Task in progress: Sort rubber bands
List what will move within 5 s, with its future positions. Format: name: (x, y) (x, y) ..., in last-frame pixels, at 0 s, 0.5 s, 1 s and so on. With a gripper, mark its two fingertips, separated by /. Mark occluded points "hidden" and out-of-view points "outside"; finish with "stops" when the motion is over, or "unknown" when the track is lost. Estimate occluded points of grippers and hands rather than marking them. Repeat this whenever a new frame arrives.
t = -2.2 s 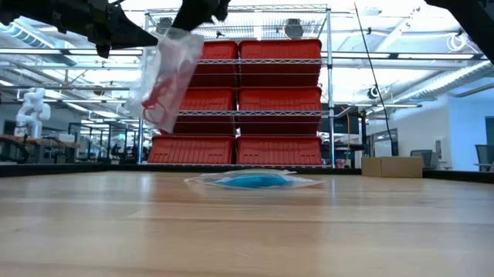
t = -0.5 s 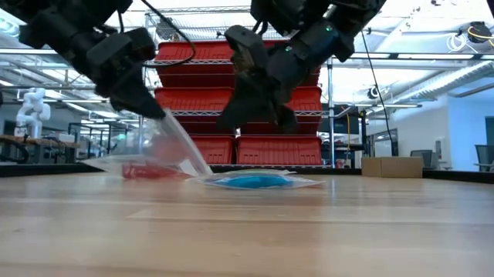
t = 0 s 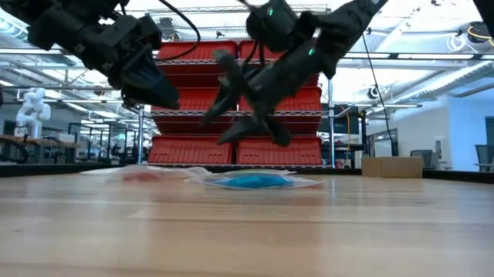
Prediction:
clear bag of red rubber bands: (145, 173) (134, 174) (127, 176) (164, 150) (187, 112) (189, 112) (193, 117) (195, 119) (197, 119) stops
clear bag of blue rubber bands: (256, 182) (254, 182) (246, 181) (255, 182) (255, 182) (259, 182) (263, 182) stops
robot's left gripper: (178, 106)/(179, 97) (170, 106)/(171, 95) (171, 98)/(172, 87) (171, 86)/(170, 75) (171, 76)/(165, 63) (180, 67)/(174, 53) (185, 54)/(183, 51) (183, 53)/(183, 53) stops
robot's right gripper: (200, 125)/(215, 142) (181, 162)/(197, 175) (176, 170)/(181, 174) (190, 126)/(190, 126) (216, 68)/(216, 68) (219, 69)/(219, 69) (225, 75)/(225, 75) (226, 75)/(226, 76) (198, 34)/(204, 43) (190, 45)/(194, 53) (187, 58)/(190, 62)

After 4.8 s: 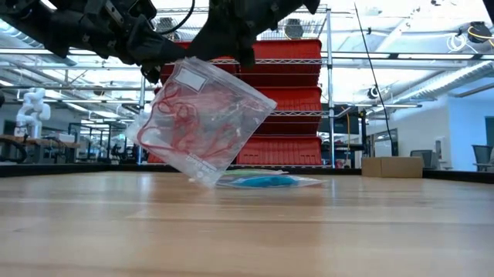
clear bag of red rubber bands: (199, 120) (196, 123) (196, 125) (197, 125) (180, 139) (155, 159) (151, 166) (147, 177) (143, 179) (134, 178) (122, 178)
robot's left gripper: (186, 55)/(186, 55) (186, 56)/(186, 56) (187, 59)/(187, 59) (187, 59)/(187, 59) (185, 64)/(185, 64) (164, 116)/(164, 116) (157, 125)/(157, 124) (168, 126)/(168, 123) (154, 180)/(154, 180) (132, 163)/(132, 163) (156, 164)/(156, 164)
robot's right gripper: (186, 54)/(190, 60) (191, 63)/(192, 64) (223, 86)/(223, 87) (260, 108)/(260, 108) (265, 111)/(266, 113) (291, 120)/(290, 122) (303, 159)/(303, 159) (295, 156)/(295, 156) (295, 156)/(295, 156) (306, 165)/(306, 165) (302, 175)/(302, 175)

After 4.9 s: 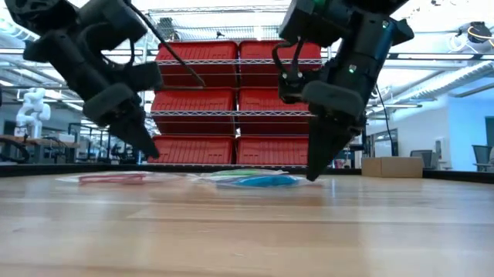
clear bag of red rubber bands: (125, 178) (112, 178) (118, 178) stops
clear bag of blue rubber bands: (263, 181) (263, 181) (261, 182) (253, 182) (253, 182) (243, 181) (235, 181) stops
clear bag of green rubber bands: (245, 174) (245, 174) (245, 174) (245, 174) (245, 174) (249, 173) (283, 174) (315, 176) (344, 178) (366, 180) (376, 182)
robot's left gripper: (158, 155)/(158, 155) (138, 178)/(138, 178) (162, 148)/(162, 148) (196, 120)/(196, 120) (232, 157)/(232, 157) (220, 181)/(220, 181) (207, 180)/(207, 180) (208, 179)/(208, 179) (219, 143)/(219, 143) (205, 122)/(205, 122) (200, 119)/(200, 119)
robot's right gripper: (310, 179)/(310, 179) (305, 170)/(305, 170) (313, 186)/(313, 186) (281, 150)/(281, 150) (263, 143)/(263, 143) (266, 173)/(266, 173) (310, 183)/(310, 183) (386, 180)/(386, 180) (344, 163)/(344, 163) (355, 184)/(355, 184) (364, 188)/(364, 188)

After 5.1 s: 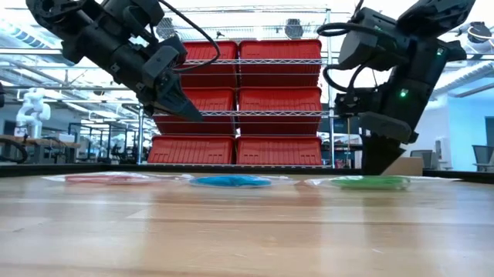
robot's left gripper: (200, 119)/(200, 119) (200, 105)/(200, 105) (172, 75)/(172, 75) (144, 46)/(144, 46) (133, 45)/(133, 45) (132, 60)/(132, 60) (132, 71)/(132, 71) stops
robot's right gripper: (366, 188)/(366, 188) (352, 158)/(352, 158) (374, 98)/(374, 98) (355, 63)/(355, 63) (375, 55)/(375, 55) (374, 65)/(374, 65) (371, 96)/(371, 96) (370, 108)/(370, 108) (370, 106)/(370, 106) (373, 85)/(373, 85) (373, 85)/(373, 85)

